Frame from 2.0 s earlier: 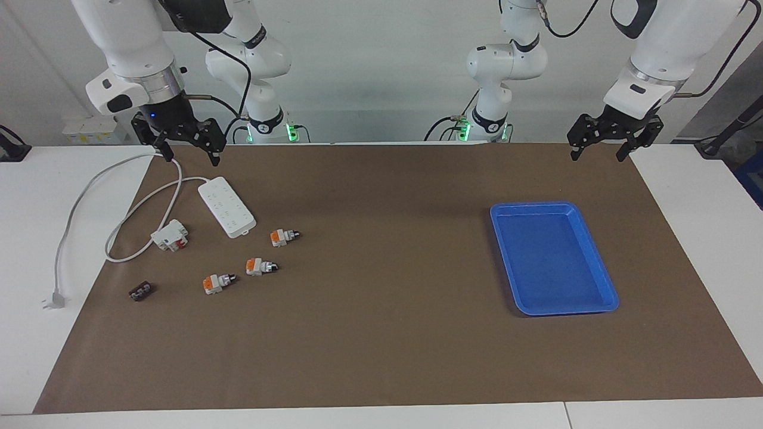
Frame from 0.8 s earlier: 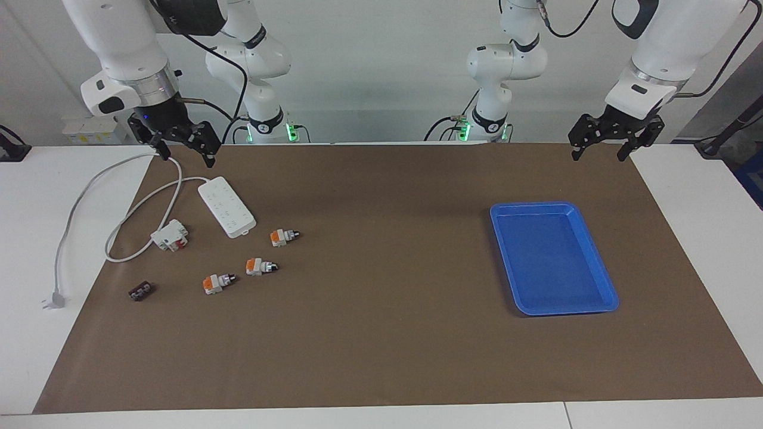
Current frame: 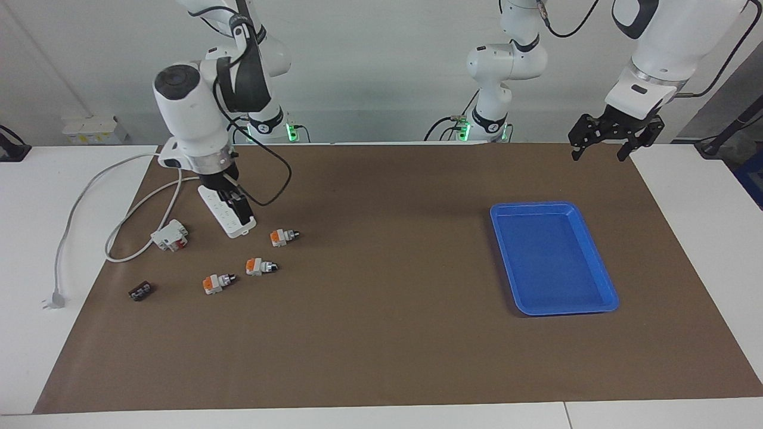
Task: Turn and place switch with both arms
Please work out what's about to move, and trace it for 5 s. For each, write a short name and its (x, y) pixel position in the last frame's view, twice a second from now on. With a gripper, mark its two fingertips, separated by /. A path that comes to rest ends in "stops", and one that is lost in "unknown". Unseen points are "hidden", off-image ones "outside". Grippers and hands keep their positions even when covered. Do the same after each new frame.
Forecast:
orange and white rotary switch: (284, 237) (284, 237) (284, 237) (284, 237) (287, 235) (320, 214) (387, 169) (421, 149) (428, 145) stops
robot's left gripper: (577, 157)/(620, 157) (577, 157)/(620, 157) (577, 157)/(620, 157) (577, 157)/(620, 157) (577, 157)/(620, 157) (577, 157)/(620, 157) (574, 157)/(617, 158) (564, 170)/(605, 171) (523, 159)/(559, 168) (475, 142)/(506, 159) (449, 134)/(469, 148)
robot's right gripper: (250, 208)/(266, 231) (272, 221)/(281, 244) (276, 225)/(284, 248) (275, 230)/(282, 251) (280, 236)/(283, 247) (316, 217)/(319, 230) (388, 172)/(391, 185) (427, 147)/(432, 160) stops

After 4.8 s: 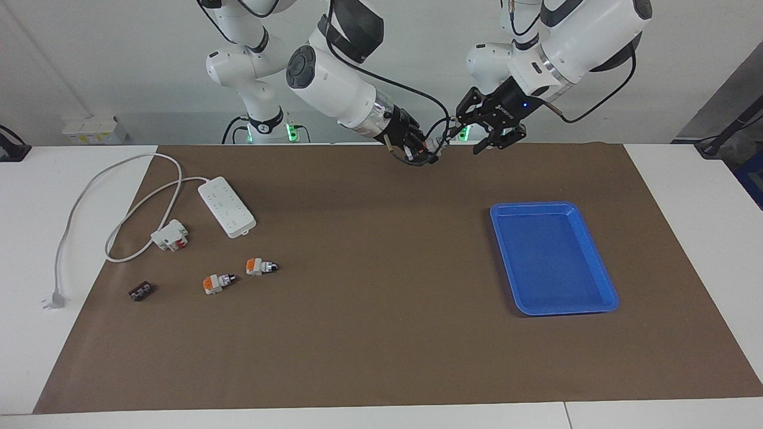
robot's left gripper: (453, 135)/(476, 151) (445, 134)/(461, 146) (443, 131)/(456, 142) (447, 135)/(450, 137) (447, 135)/(450, 136) (445, 133)/(447, 134) (442, 132)/(443, 131) (440, 134)/(440, 131) (440, 134)/(440, 131) (435, 131)/(436, 129) (445, 139)/(445, 137)
robot's right gripper: (431, 147)/(435, 160) (431, 148)/(435, 161) (431, 148)/(435, 161) (431, 148)/(435, 161) (430, 148)/(435, 161) (430, 147)/(435, 160) (429, 145)/(433, 159) (427, 146)/(432, 160) (427, 146)/(432, 160) (429, 140)/(436, 160) (422, 129)/(433, 158)

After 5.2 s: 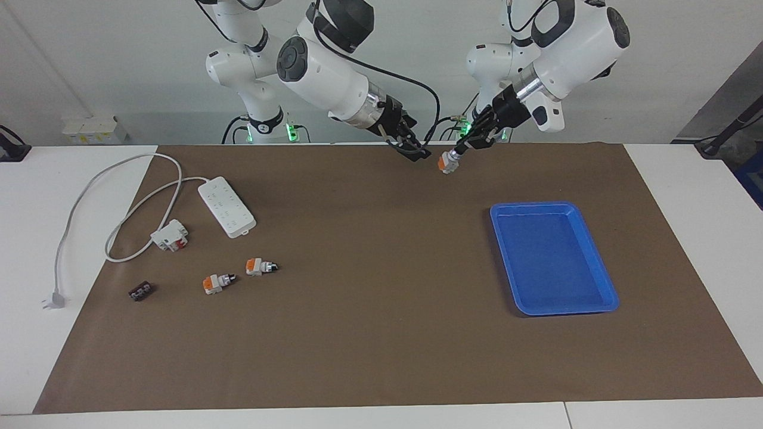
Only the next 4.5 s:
orange and white rotary switch: (451, 160) (483, 179) (506, 213) (514, 228) stops
robot's left gripper: (457, 147)/(457, 145) (506, 176)/(507, 175) (522, 216)/(523, 215) (519, 215)/(522, 213) (526, 216)/(548, 209) (553, 200)/(582, 199) (576, 171)/(618, 172) (582, 163)/(626, 167) (570, 152)/(612, 156) (574, 146)/(616, 149)
robot's right gripper: (417, 127)/(429, 155) (376, 151)/(396, 172) (290, 186)/(319, 200) (221, 195)/(260, 202) (167, 166)/(209, 173) (165, 149)/(208, 155) (163, 145)/(205, 151) stops

